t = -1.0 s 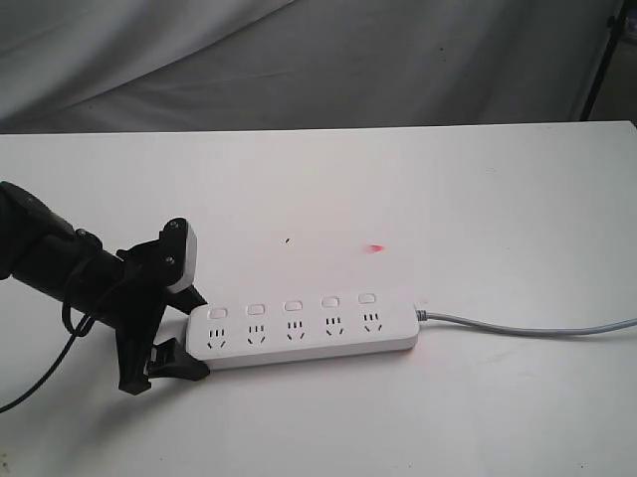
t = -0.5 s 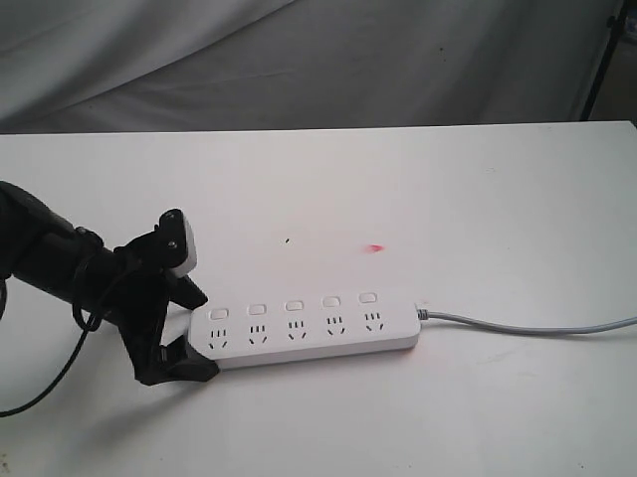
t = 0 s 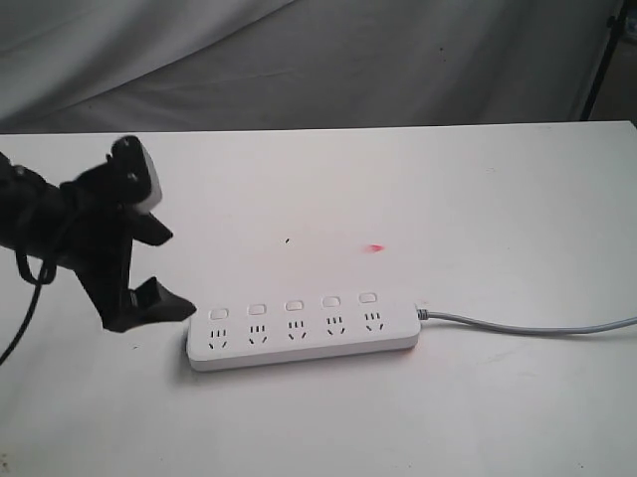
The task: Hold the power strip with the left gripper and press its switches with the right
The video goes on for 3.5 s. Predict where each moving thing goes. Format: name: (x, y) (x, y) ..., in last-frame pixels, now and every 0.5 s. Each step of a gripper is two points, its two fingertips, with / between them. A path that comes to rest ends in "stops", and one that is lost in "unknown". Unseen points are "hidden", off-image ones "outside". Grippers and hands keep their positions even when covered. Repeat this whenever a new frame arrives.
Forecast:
robot's left gripper: (166, 211)/(197, 280) (76, 68)/(110, 98) (45, 40)/(45, 40) outside outside outside outside outside

